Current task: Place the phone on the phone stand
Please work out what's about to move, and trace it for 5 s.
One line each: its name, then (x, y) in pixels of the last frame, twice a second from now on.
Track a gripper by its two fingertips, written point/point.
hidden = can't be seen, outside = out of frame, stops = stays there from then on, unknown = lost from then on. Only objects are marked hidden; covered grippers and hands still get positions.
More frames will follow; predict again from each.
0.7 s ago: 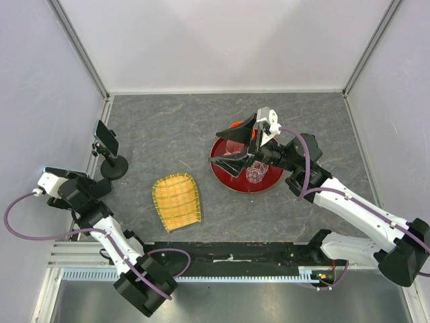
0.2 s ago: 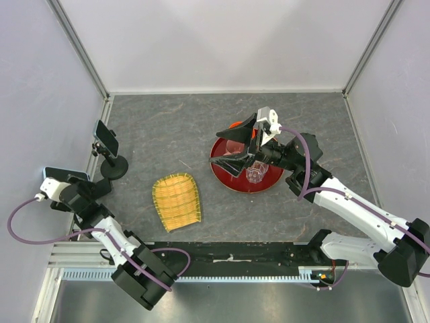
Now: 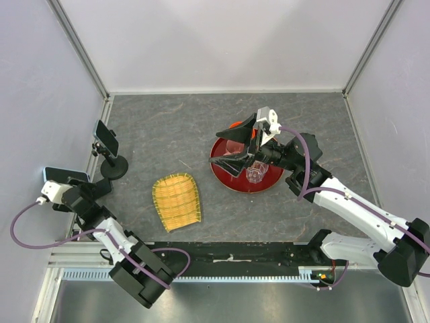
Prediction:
phone in light blue case: (67, 176) (67, 176) (67, 176) (65, 176) (68, 177) (76, 176) (85, 175) (88, 178) stops
robot's left gripper: (73, 196)/(80, 182) (75, 193)/(79, 183) (75, 192)/(80, 183) (76, 185)/(77, 183) (80, 186)/(82, 183) (91, 184)/(93, 182) (97, 183)/(99, 181) (95, 194)/(103, 179) (90, 196)/(99, 178) (88, 193)/(96, 173) (88, 190)/(97, 169)

